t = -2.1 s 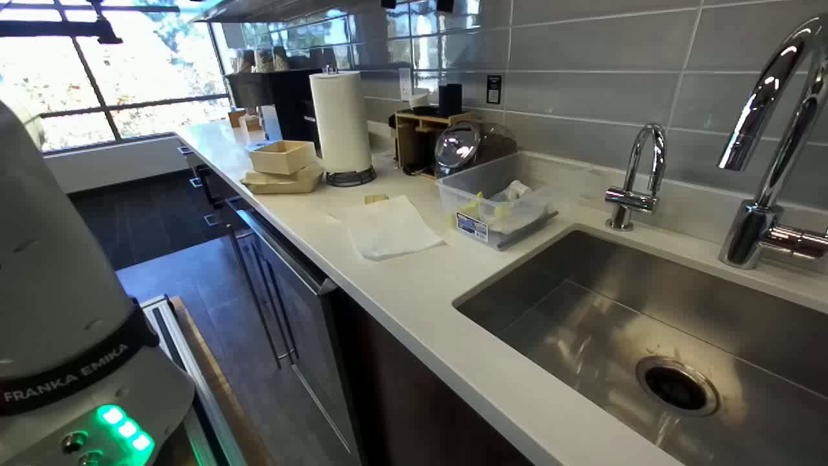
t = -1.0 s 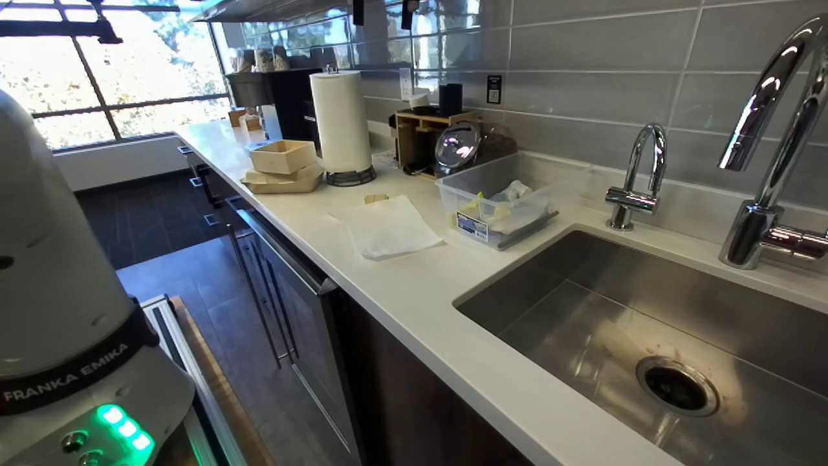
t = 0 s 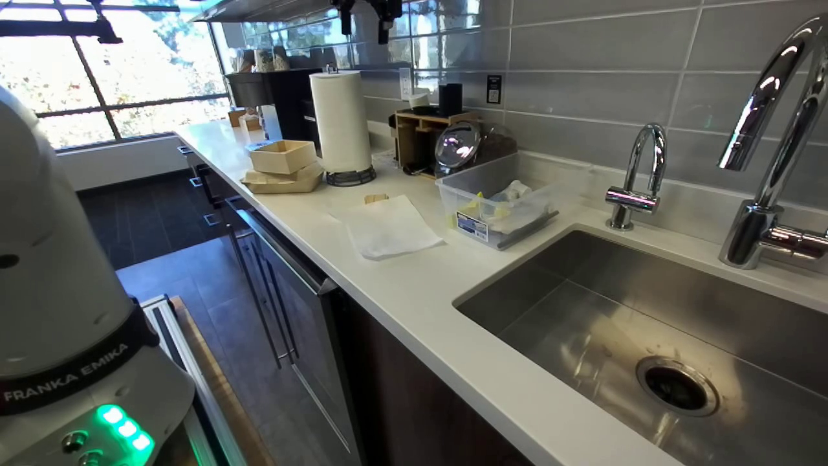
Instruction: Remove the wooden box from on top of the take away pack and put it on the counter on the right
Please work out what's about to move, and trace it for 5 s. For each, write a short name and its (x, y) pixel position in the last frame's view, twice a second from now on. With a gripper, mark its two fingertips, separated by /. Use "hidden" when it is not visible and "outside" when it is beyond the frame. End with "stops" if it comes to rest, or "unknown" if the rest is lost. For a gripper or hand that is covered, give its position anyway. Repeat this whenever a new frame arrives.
wooden box: (283, 157) (283, 157) (283, 157) (283, 157) (283, 157) (283, 157) (283, 157) (283, 157) (282, 157) (281, 150) (273, 137)
gripper: (383, 44)/(349, 36) (340, 66)/(315, 53) (335, 94)/(313, 80) (327, 110)/(305, 95) (327, 109)/(305, 95) (312, 121)/(289, 108) (307, 140)/(285, 127) (310, 151)/(289, 138) (304, 157)/(293, 149) (299, 155)/(297, 154) (294, 151)/(293, 150)

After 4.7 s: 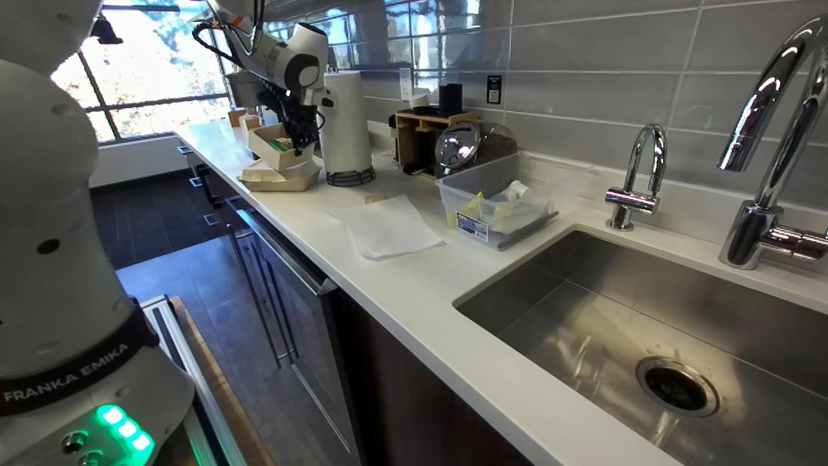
wooden box: (281, 146) (270, 133) (260, 122) (261, 126) (275, 136) (301, 147) (340, 148) (360, 146) (365, 150) (377, 156) (386, 164)
gripper: (299, 154)/(297, 154) (288, 145)/(286, 144) (274, 129)/(273, 128) (274, 132)/(273, 132) (279, 137)/(278, 136) (308, 150)/(308, 149) (355, 147)/(354, 147) (372, 148)/(370, 148) (375, 150)/(373, 149) (394, 158)/(392, 158) (402, 164)/(401, 164)

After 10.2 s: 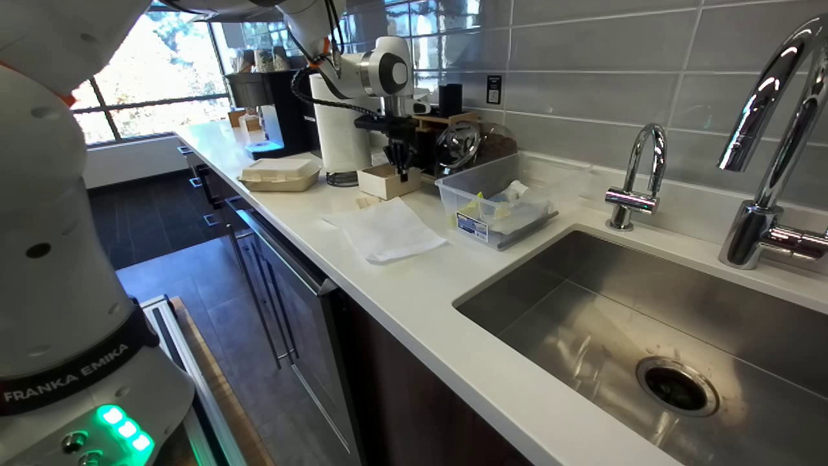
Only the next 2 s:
gripper: (405, 180)/(404, 180) (407, 182)/(403, 181) (414, 169)/(399, 166) (418, 124)/(395, 118) (402, 106)/(378, 100)

